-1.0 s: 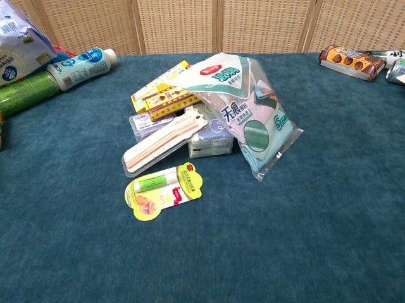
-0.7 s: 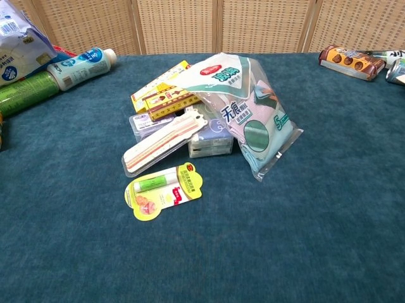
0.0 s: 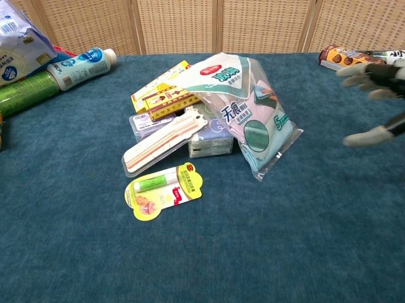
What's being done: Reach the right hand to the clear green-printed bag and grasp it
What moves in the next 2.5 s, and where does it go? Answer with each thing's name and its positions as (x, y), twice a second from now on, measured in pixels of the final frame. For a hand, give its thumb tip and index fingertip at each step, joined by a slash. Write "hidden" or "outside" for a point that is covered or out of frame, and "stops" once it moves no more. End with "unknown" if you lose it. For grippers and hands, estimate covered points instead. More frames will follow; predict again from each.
clear green-printed bag of cloths: (242, 109) (242, 109) (243, 109) (242, 113) (236, 121) (236, 121)
purple tissue pack: (209, 120) (209, 120) (209, 120) (209, 120) (202, 119) (190, 118)
clear case with striped white card: (163, 142) (163, 142) (163, 142) (163, 142) (162, 140) (147, 141)
yellow and red box: (177, 101) (177, 101) (177, 101) (176, 101) (171, 100) (165, 100)
right robot hand: (344, 141)/(337, 73) (281, 138)/(282, 80) (247, 121)/(260, 65) (240, 133)/(252, 82) (230, 136)/(251, 85) (245, 115)/(264, 93)

